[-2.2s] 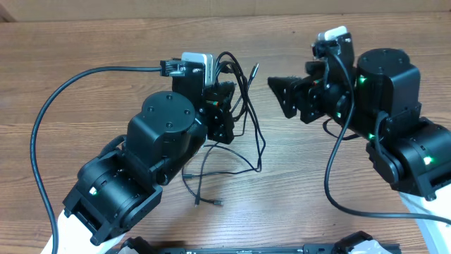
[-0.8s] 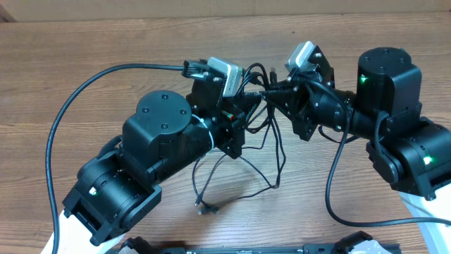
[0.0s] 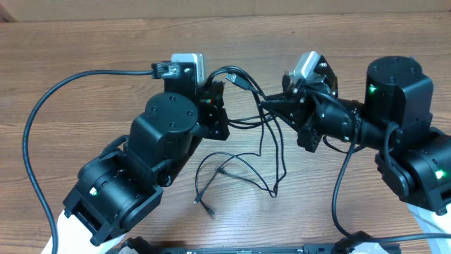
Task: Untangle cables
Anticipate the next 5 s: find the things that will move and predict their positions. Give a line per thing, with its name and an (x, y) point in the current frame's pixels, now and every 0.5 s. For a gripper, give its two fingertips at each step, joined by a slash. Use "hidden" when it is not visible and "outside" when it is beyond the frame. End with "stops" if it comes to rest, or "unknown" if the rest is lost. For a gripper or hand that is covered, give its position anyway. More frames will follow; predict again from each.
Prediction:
black cable with silver plug: (234, 133) (222, 138) (217, 141) (219, 142) (221, 140) (220, 128) (199, 129) stops
black USB cable: (240, 131) (224, 131) (217, 131) (218, 132) (221, 128) (225, 114) (204, 119) stops
black USB cable: (250, 126) (232, 127) (223, 127) (223, 128) (225, 123) (230, 112) (209, 118) stops
robot's left gripper: (219, 85)/(220, 85) (216, 87)/(216, 87) (219, 89)/(220, 89) (167, 102)/(167, 102) (254, 81)/(254, 81) (153, 85)/(171, 80) (118, 113)/(152, 100) (115, 109)/(157, 105) (130, 111)/(170, 113) stops
robot's right gripper: (265, 102)/(265, 102) (258, 116)/(284, 80) (261, 114)/(293, 80) (278, 110)/(317, 88) (317, 93)/(364, 97) (334, 90)/(382, 101) (325, 91)/(372, 100) (258, 96)/(292, 88) (235, 105)/(261, 96) (234, 112)/(255, 106) (238, 117)/(238, 117)

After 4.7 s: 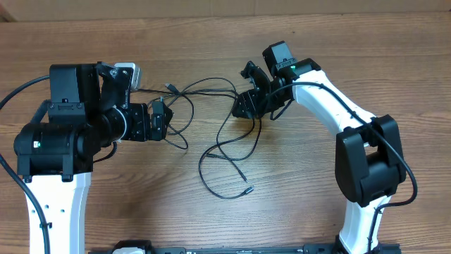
black cable with silver plug: (199, 129) (199, 128) (214, 81) (242, 42) (286, 51) (342, 65) (344, 68) (376, 82) (394, 88) (404, 89) (409, 88)
black USB cable: (204, 119) (204, 119) (204, 119) (204, 119) (206, 119) (215, 120) (214, 119) stops
robot's right gripper: (235, 113)/(249, 108) (240, 122)/(240, 122) (239, 50)/(239, 50) outside outside outside outside outside outside outside outside

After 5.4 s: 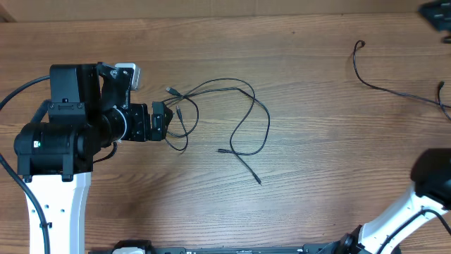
black USB cable: (211, 119) (211, 119) (211, 119) (211, 119) (211, 119) (210, 120) (226, 93) (269, 59) (361, 57) (372, 81) (393, 111)
black USB cable: (216, 118) (216, 118) (216, 118) (216, 118) (216, 118) (209, 123) (209, 122) stops
robot's right gripper: (416, 9)/(441, 21) (295, 38)/(321, 35) (253, 92)/(275, 85) (228, 91)/(252, 86) (233, 86)/(257, 81) (240, 102)/(240, 102) (247, 46)/(247, 46) outside outside outside outside

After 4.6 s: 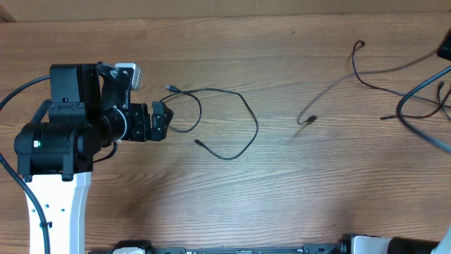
black USB cable: (384, 88) (395, 116) (398, 123) (402, 132) (409, 140) stops
robot's right gripper: outside outside outside outside outside (426, 37)/(450, 59) (302, 75)/(327, 83) (253, 96)/(277, 96) (243, 99)/(267, 97) (239, 105)/(261, 104) (232, 109)/(252, 109)

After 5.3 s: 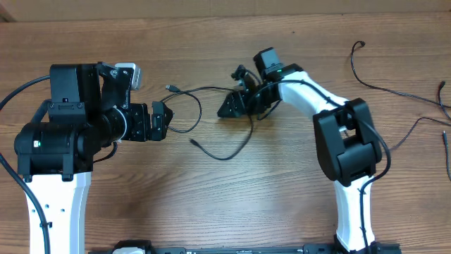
black USB cable: (208, 119) (242, 84) (277, 49) (315, 23) (367, 32) (414, 42) (420, 57) (422, 61) stops
robot's right gripper: (221, 113)/(235, 111) (239, 102)/(239, 102) outside outside outside outside outside outside (362, 36)/(407, 42) stops

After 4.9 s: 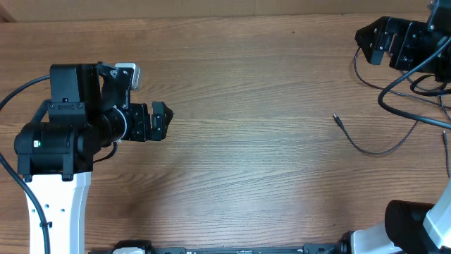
robot's left gripper: (132, 112)/(171, 114) (132, 112)/(171, 114) (132, 112)/(171, 114) (132, 112)/(171, 114) (132, 112)/(171, 114) (132, 112)/(171, 114) (112, 107)/(157, 111) (124, 118)/(166, 126) (131, 124)/(173, 138) (128, 134)/(172, 149) (122, 142)/(170, 158)

